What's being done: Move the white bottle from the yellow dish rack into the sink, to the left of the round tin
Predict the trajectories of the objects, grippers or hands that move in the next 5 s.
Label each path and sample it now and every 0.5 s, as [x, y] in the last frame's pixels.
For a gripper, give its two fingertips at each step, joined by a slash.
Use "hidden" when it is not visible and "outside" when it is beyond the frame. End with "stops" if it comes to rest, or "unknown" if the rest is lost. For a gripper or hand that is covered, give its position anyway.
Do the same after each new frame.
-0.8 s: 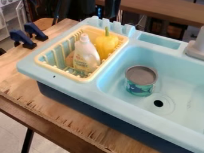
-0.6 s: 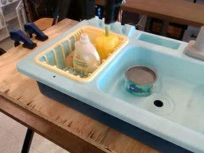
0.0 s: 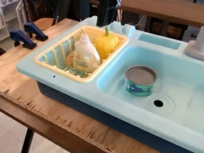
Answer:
white detergent bottle: [86, 57] [86, 57] [88, 58] [89, 56] [87, 54] [101, 58] [126, 66] [143, 74] [133, 78] [122, 82] [120, 83]
black robot gripper: [80, 19]/[102, 25] [70, 34]/[90, 44] [75, 40]/[92, 49] [80, 42]/[92, 48] [80, 36]/[89, 41] [94, 36]/[103, 41] [119, 42]/[129, 47] [136, 47]/[147, 53] [123, 53]/[133, 58] [109, 58]/[120, 64] [104, 54]/[120, 61]

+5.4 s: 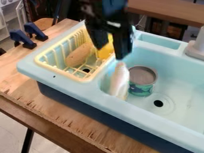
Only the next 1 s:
black robot gripper: [101, 48]/[122, 58] [100, 23]/[121, 29] [100, 23]/[121, 29]

